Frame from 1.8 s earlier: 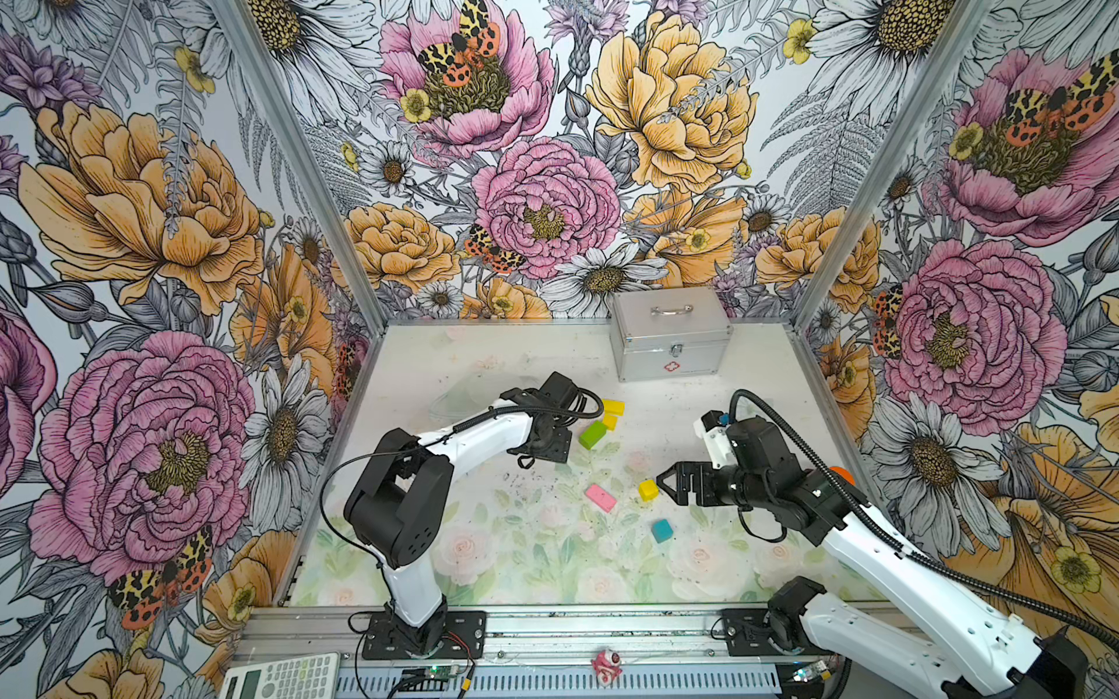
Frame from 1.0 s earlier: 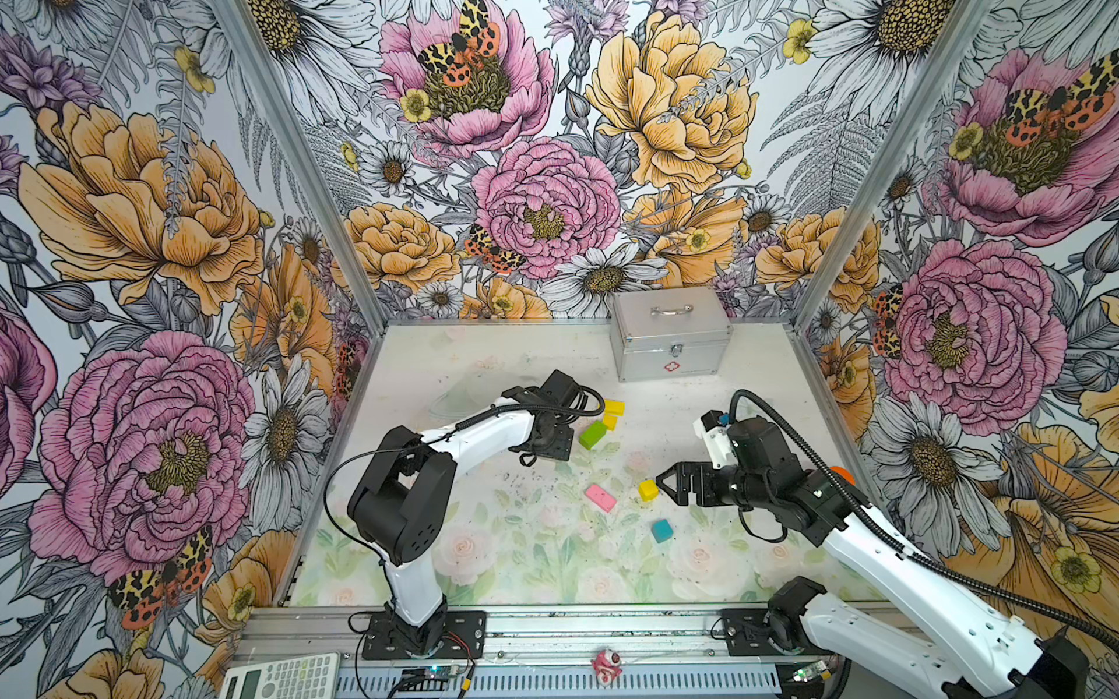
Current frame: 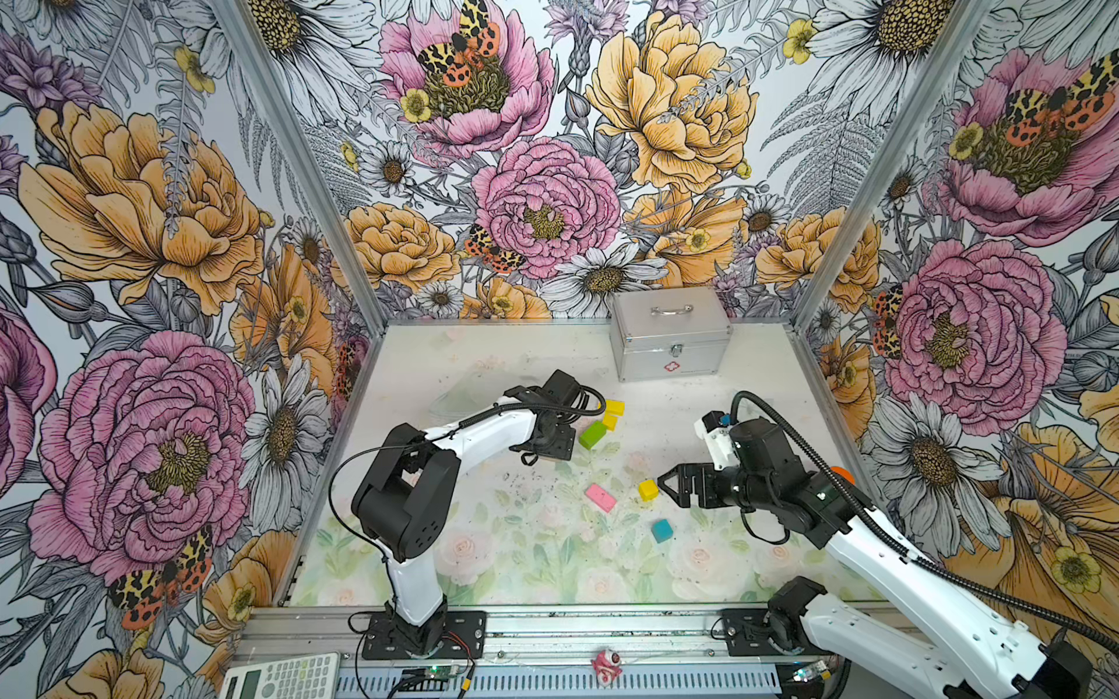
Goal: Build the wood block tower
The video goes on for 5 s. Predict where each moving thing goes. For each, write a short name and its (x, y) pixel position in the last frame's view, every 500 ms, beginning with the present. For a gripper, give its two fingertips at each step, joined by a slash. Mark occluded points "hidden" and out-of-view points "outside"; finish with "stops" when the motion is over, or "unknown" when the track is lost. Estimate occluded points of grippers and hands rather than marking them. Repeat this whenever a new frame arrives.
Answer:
left gripper: (551, 442)/(546, 458) (553, 437)/(547, 458) (552, 437)/(547, 460) (530, 463)/(526, 487) (524, 470)/(522, 495) (536, 461)/(534, 485) (545, 453)/(543, 477) (549, 449)/(547, 474) (551, 447)/(549, 472) (525, 440)/(526, 465) (504, 451)/(508, 474)
right gripper: (657, 481)/(678, 505) (659, 482)/(680, 509) (658, 480)/(678, 507) (650, 471)/(666, 497) (641, 463)/(654, 490) (640, 458)/(652, 484) (647, 455)/(659, 481) (652, 454)/(664, 479) (654, 460)/(666, 484) (657, 454)/(669, 474) (607, 423)/(614, 442)

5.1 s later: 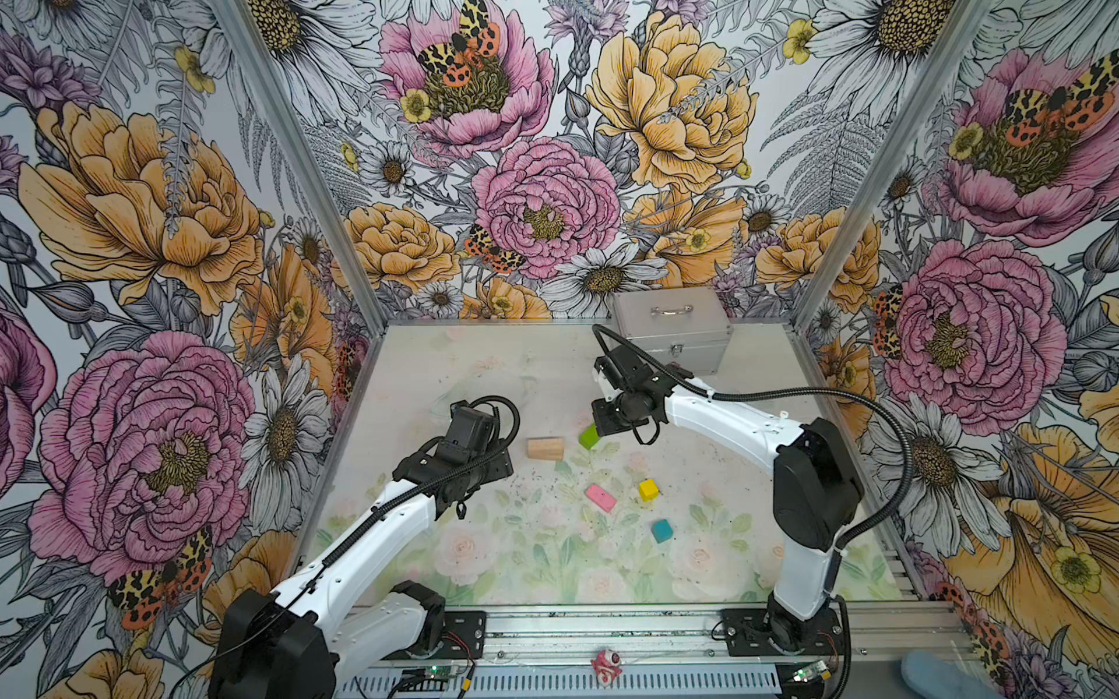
right gripper: (594, 416)/(600, 435) (568, 412)/(573, 432) (554, 419)/(559, 439) stops

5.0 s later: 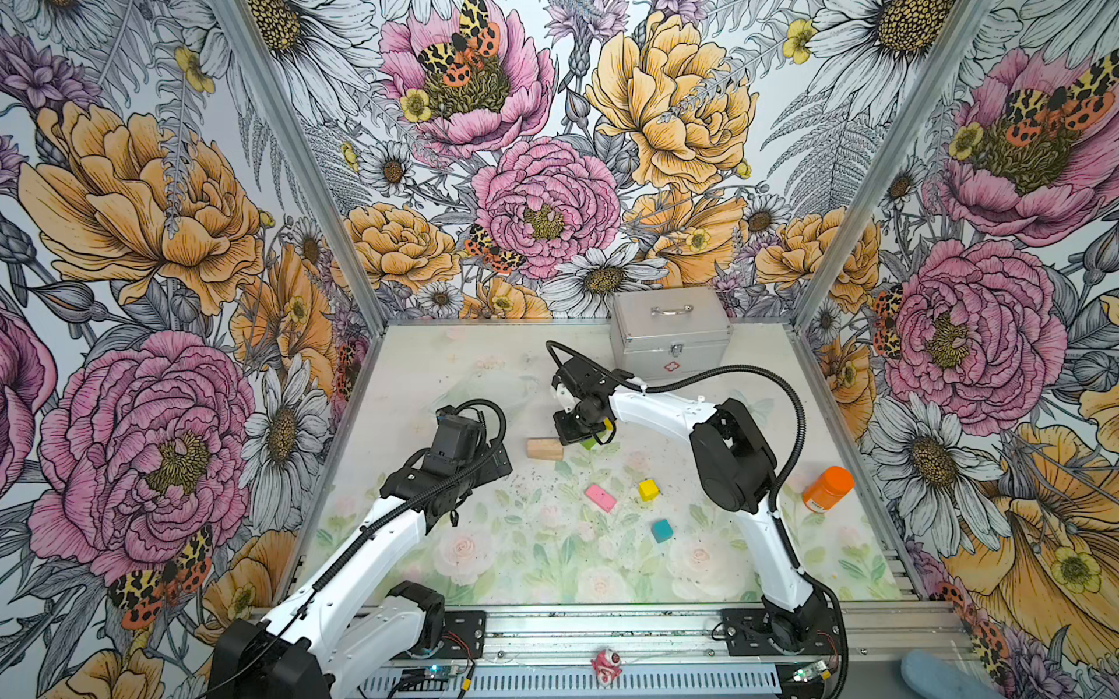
left gripper: (500, 451)/(507, 474) (500, 451)/(507, 474) (500, 451)/(507, 474) (500, 451)/(507, 474) (500, 450)/(507, 473) (501, 447)/(508, 469) (506, 446)/(512, 469) (537, 461)/(539, 486) (553, 444)/(554, 468) stops
right gripper: (556, 426)/(563, 446) (556, 426)/(563, 446) (554, 419)/(561, 439) (553, 422)/(560, 441) (558, 420)/(566, 438) (571, 400)/(579, 417) (587, 388)/(595, 404) (622, 425)/(629, 442) (647, 426)/(656, 444) (657, 419)/(666, 437) (656, 419)/(665, 437)

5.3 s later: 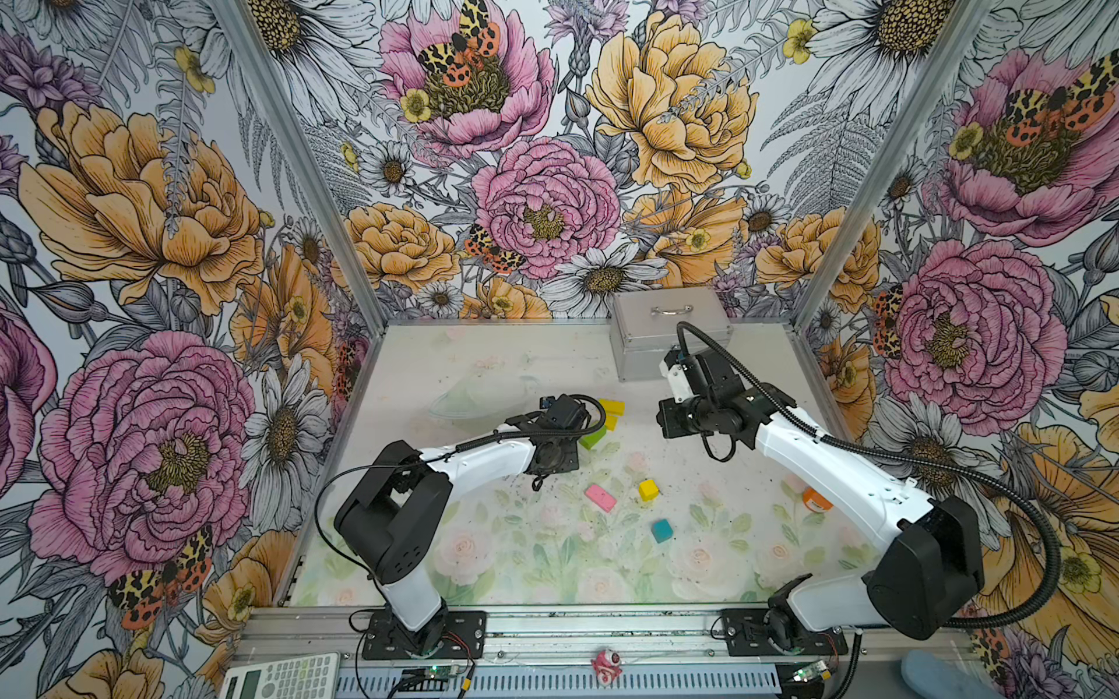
left gripper: (561, 446)/(563, 470) (563, 443)/(565, 467) (564, 440)/(566, 465) (560, 440)/(562, 465) (575, 476)/(570, 503) (607, 487)/(596, 511) (621, 493)/(606, 514) (622, 495)/(606, 516) (621, 496)/(604, 515) (615, 497)/(602, 513) (610, 498)/(600, 511)
right gripper: (656, 419)/(664, 437) (656, 419)/(664, 437) (652, 421)/(661, 439) (634, 430)/(646, 453) (662, 429)/(670, 450) (695, 432)/(703, 449) stops

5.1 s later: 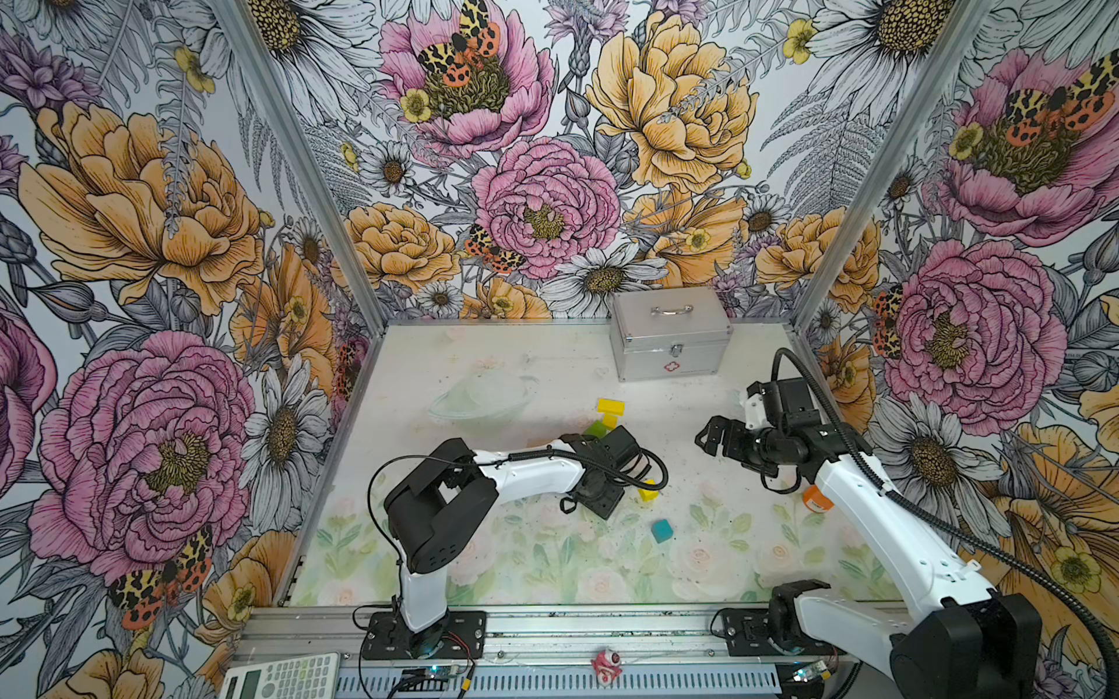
left gripper: (608, 498)/(600, 510) (577, 461)/(572, 474) (554, 441)/(551, 455) (552, 444)/(550, 458) (552, 442)/(551, 456) (554, 438)/(554, 452) stops

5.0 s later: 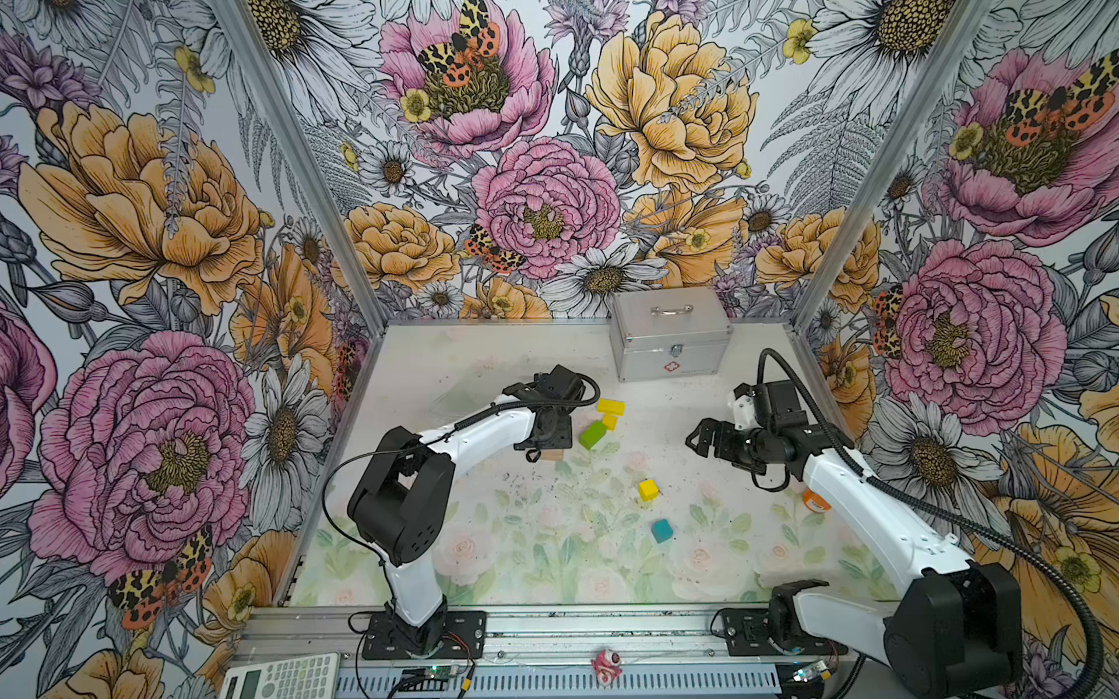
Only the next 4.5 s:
left gripper: (553, 430)/(553, 449) (551, 426)/(552, 448) (528, 446)/(532, 469) (513, 456)/(518, 480) (505, 454)/(510, 478) (505, 448)/(510, 473) (529, 423)/(533, 448) (564, 394)/(565, 418) (613, 389)/(611, 413) (625, 391)/(623, 415)
right gripper: (685, 439)/(701, 456) (680, 438)/(696, 456) (668, 437)/(682, 456) (636, 418)/(643, 436) (611, 399)/(614, 413) (597, 391)/(596, 405) (632, 383)/(629, 399) (683, 379)/(677, 397) (718, 409)/(715, 426) (717, 418)/(721, 433)

